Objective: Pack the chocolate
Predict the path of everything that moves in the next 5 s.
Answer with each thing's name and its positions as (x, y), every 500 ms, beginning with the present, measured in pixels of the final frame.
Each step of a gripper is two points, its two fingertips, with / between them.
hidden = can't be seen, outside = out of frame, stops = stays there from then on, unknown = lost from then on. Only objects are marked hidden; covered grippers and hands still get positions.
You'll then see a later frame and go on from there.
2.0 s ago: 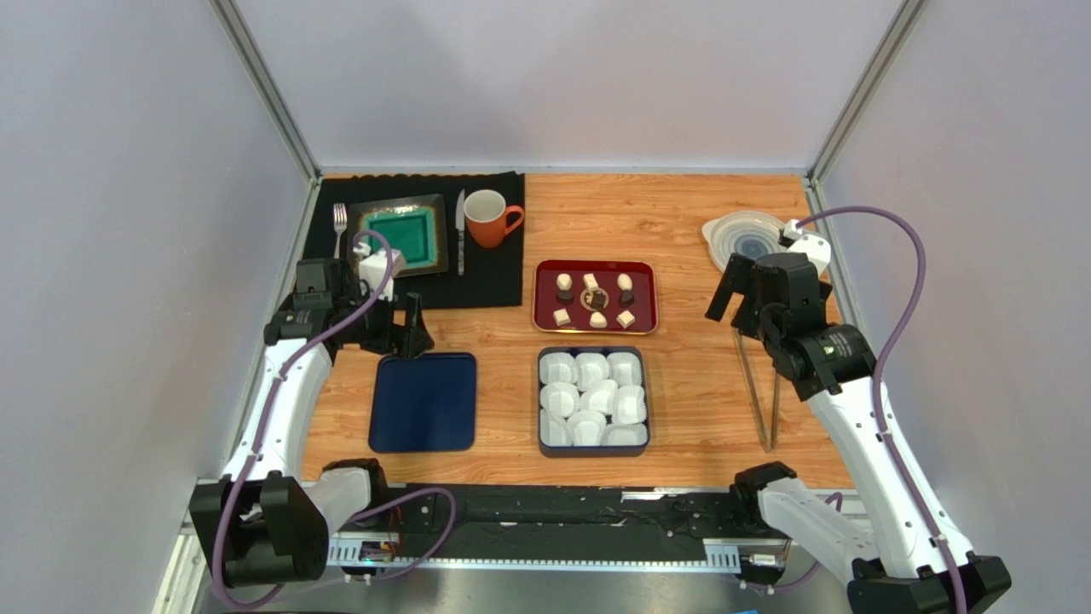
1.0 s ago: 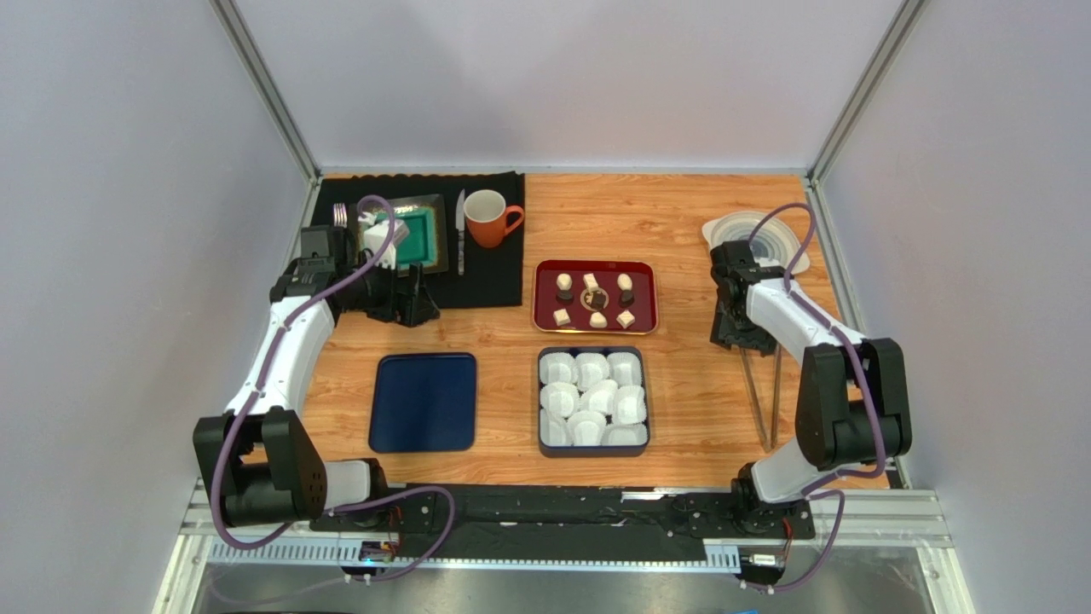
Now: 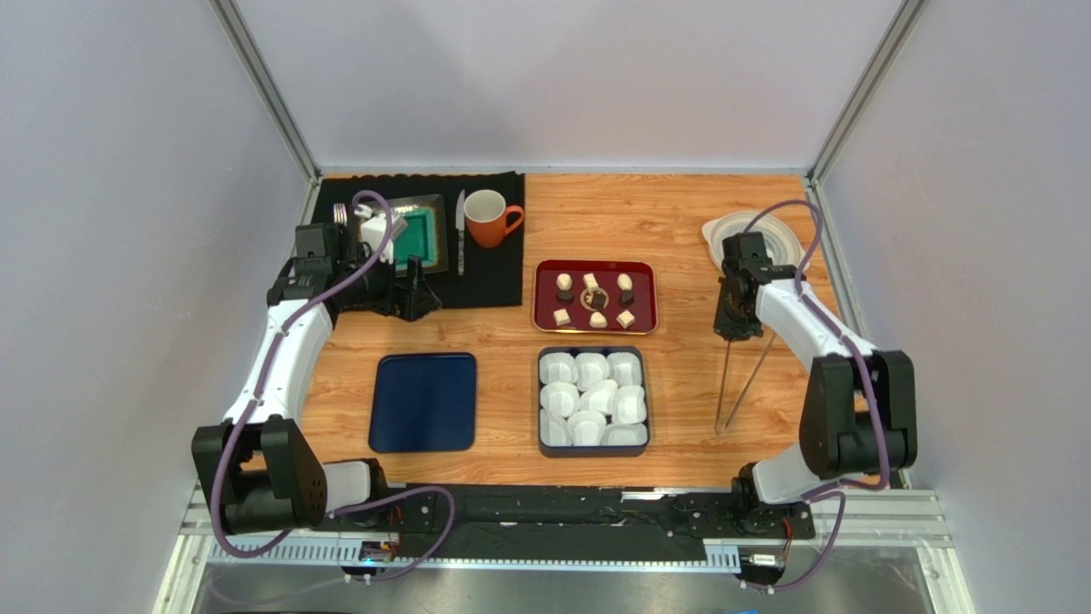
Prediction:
metal tongs: (743, 362) (628, 311) (569, 349) (537, 360) (537, 363) (530, 354) (524, 339) (523, 280) (513, 239) (510, 239) (501, 239)
robot's left gripper: (407, 293)/(440, 303) (447, 288)/(460, 313) (467, 294)/(468, 338) (474, 310)/(472, 355) (475, 334)/(475, 337) (476, 322)/(474, 346) (475, 334)/(475, 334) (472, 268)/(472, 268) (466, 224)/(466, 224) (464, 229)/(464, 229) (458, 226)/(458, 226)
robot's right gripper: (728, 337)/(728, 337) (605, 297)/(605, 297) (535, 365)/(535, 364) (515, 371)/(515, 370) (511, 376)/(511, 376) (505, 363)/(505, 363) (505, 360)/(507, 353) (552, 304)/(579, 267) (593, 311)/(621, 291) (554, 322)/(570, 305) (524, 305)/(539, 290)

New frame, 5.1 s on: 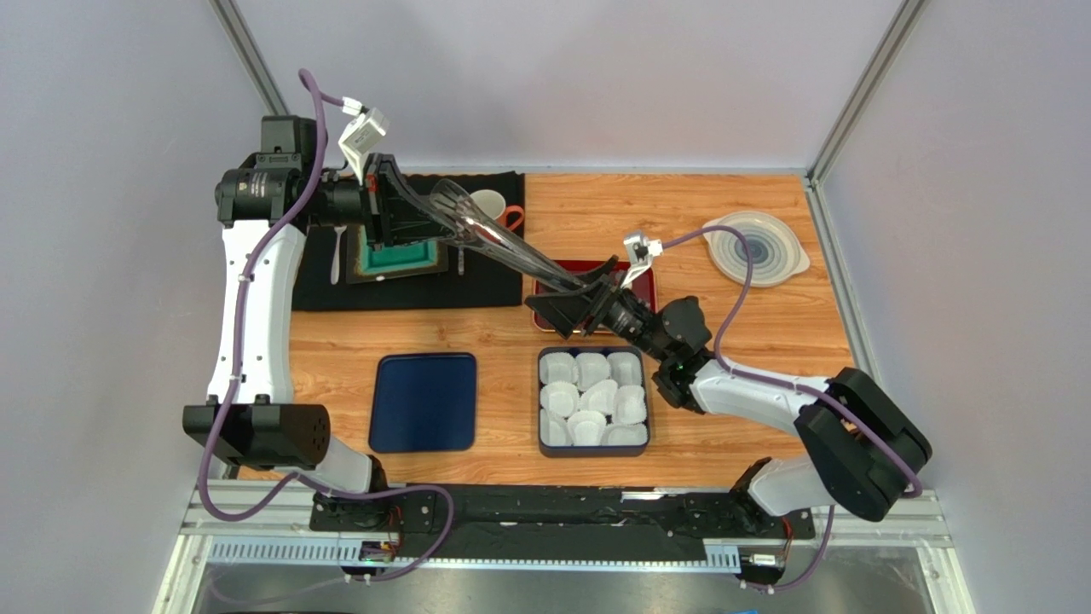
metal tongs: (499, 239) (485, 249) (488, 261) (502, 268) (504, 268) (524, 256) (530, 268) (515, 300) (498, 300) (502, 285) (517, 258)
robot's left gripper: (457, 229)/(457, 229) (448, 236)/(448, 236) (447, 257)/(447, 257) (448, 271)/(448, 271) (452, 286)/(452, 288) (454, 298)/(455, 324) (453, 263)/(457, 309) (469, 300)/(469, 343) (475, 320)/(474, 345) (475, 331)/(475, 332) (474, 314)/(474, 314)
robot's right gripper: (526, 295)/(541, 280) (532, 292)/(538, 283) (543, 300)/(548, 291) (559, 282)/(563, 273) (567, 255)/(571, 248) (587, 211)/(593, 206) (567, 249)/(572, 244) (550, 260)/(553, 255) (535, 251)/(539, 246) (534, 249)/(537, 244) (580, 290)/(587, 261)

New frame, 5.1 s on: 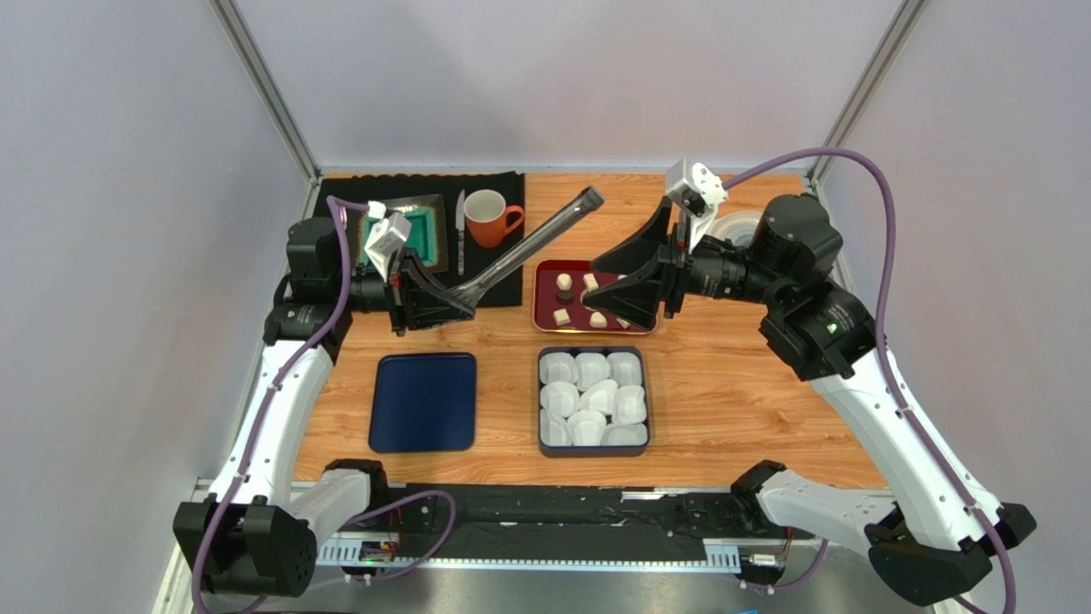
metal tongs: (520, 254) (520, 252) (520, 254) (520, 254) (520, 254) (520, 255) (520, 256) (520, 258) (520, 257) (523, 252) (561, 240)
robot's left gripper: (474, 312)/(474, 312) (473, 312)/(473, 312) (473, 316)/(473, 316) (474, 318)/(474, 318) (474, 318)/(474, 318) (474, 319)/(474, 319) (475, 320)/(475, 320) (475, 321)/(475, 321) (476, 322)/(476, 322) (480, 304)/(476, 336) (480, 286)/(497, 302)
robot's right gripper: (581, 295)/(588, 264) (544, 297)/(557, 264) (525, 282)/(535, 250) (526, 255)/(534, 235) (526, 254)/(532, 234) (548, 246)/(555, 217) (545, 250)/(547, 230) (547, 235)/(547, 223) (548, 240)/(547, 232) (558, 231)/(560, 223) (612, 214)/(620, 208)

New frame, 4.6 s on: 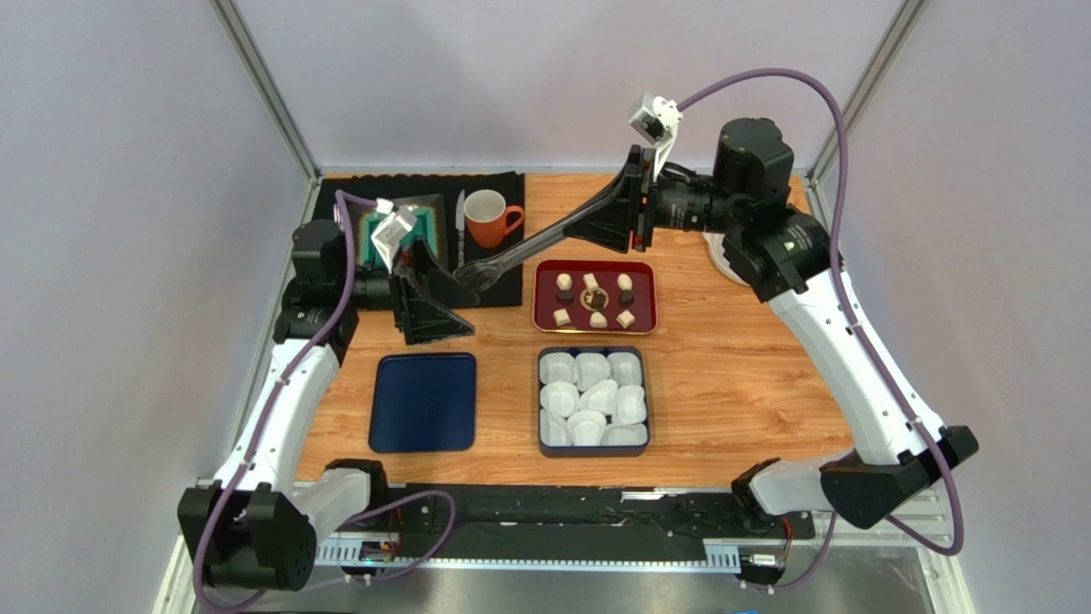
metal tongs: (528, 246) (570, 239) (588, 235) (581, 232) (578, 228) (576, 237) (575, 247) stops
robot's left gripper: (478, 299)/(474, 327) (476, 276)/(503, 293) (422, 305)/(451, 319) (407, 329)/(433, 338) (413, 343)/(438, 352) (417, 343)/(442, 351) stops
robot's right gripper: (565, 226)/(568, 218) (621, 216)/(629, 211) (604, 227)/(612, 224) (590, 216)/(599, 214) (584, 212)/(593, 209) (580, 219)/(590, 216) (577, 220)/(591, 216) (573, 222)/(586, 219) (567, 212)/(580, 209) stops

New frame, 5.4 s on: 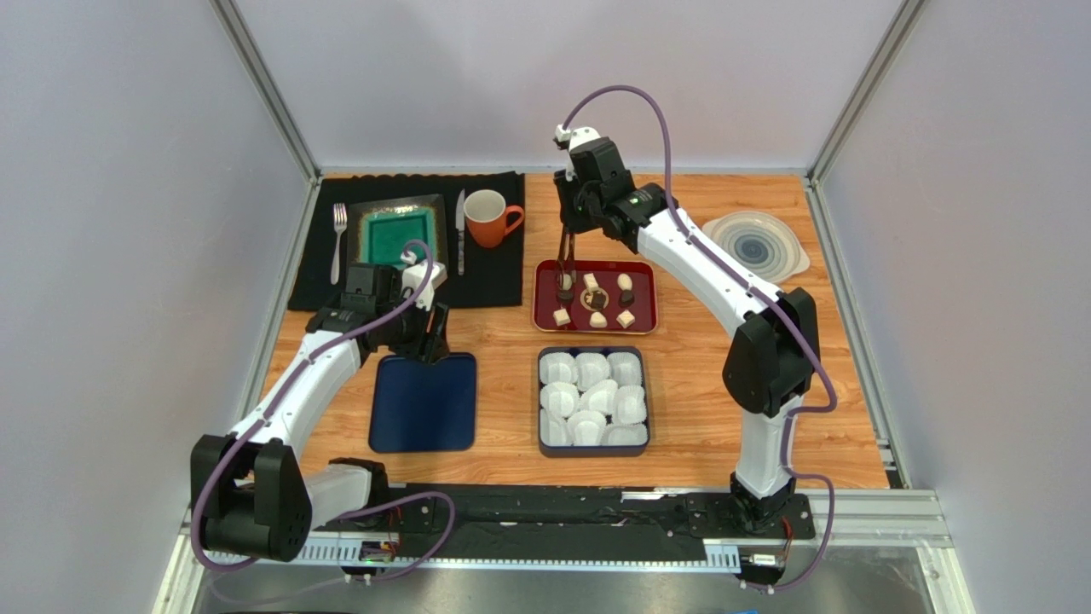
metal tongs: (568, 249) (569, 243) (562, 267) (572, 322) (575, 337) (571, 335) (571, 334) (571, 334) (578, 301) (589, 260) (595, 246)
white oval chocolate: (566, 281) (568, 275) (549, 289) (558, 349) (562, 365) (560, 363) (559, 362) (555, 372) stops
robot's left gripper: (424, 341)/(448, 351) (423, 351)/(446, 361) (419, 362)/(442, 373) stops
robot's right gripper: (566, 217)/(574, 215) (567, 213)/(576, 210) (571, 229)/(580, 224) (585, 312)/(593, 306) (579, 311)/(587, 306) (573, 309)/(582, 304) (571, 306)/(580, 301) (568, 307)/(582, 299) (573, 275)/(585, 269) (597, 224)/(608, 221) (598, 214)/(610, 211)

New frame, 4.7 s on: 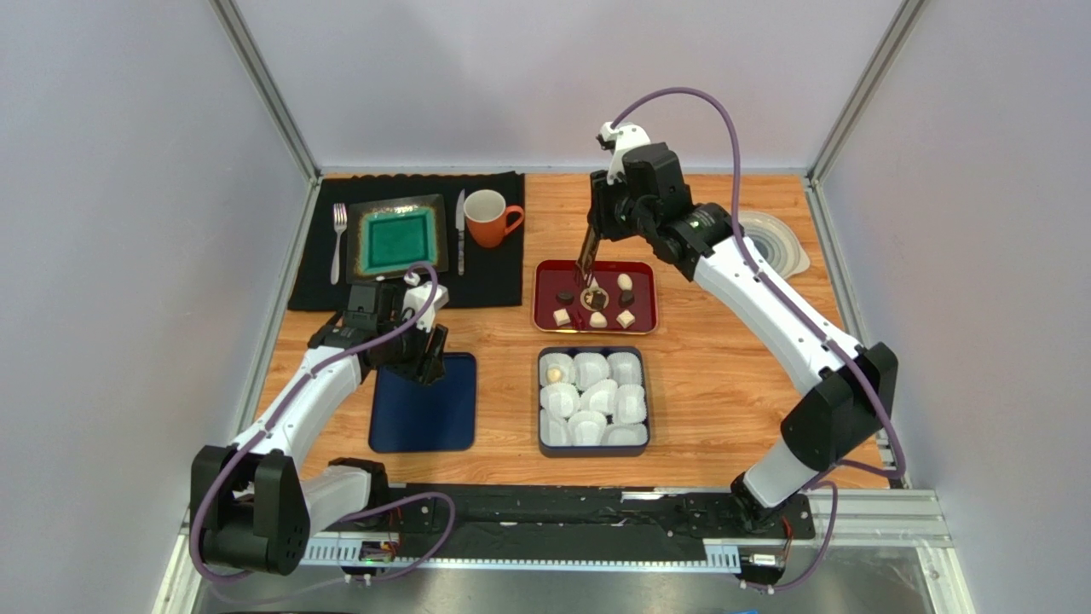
metal tongs: (592, 246) (597, 246) (598, 249) (598, 247) (597, 246) (605, 293) (607, 331) (603, 335) (602, 334) (606, 311) (627, 249)
white rectangular chocolate: (590, 280) (590, 280) (591, 280) (594, 279) (588, 273) (593, 318) (596, 356) (593, 361) (590, 370) stops
robot's right gripper: (593, 217)/(605, 214) (599, 214)/(613, 211) (598, 217)/(613, 213) (598, 214)/(608, 212) (601, 198)/(611, 195) (613, 275)/(624, 271) (612, 300)/(623, 295) (606, 302)/(616, 298) (604, 302)/(618, 296) (608, 281)/(617, 278) (634, 220)/(643, 218)

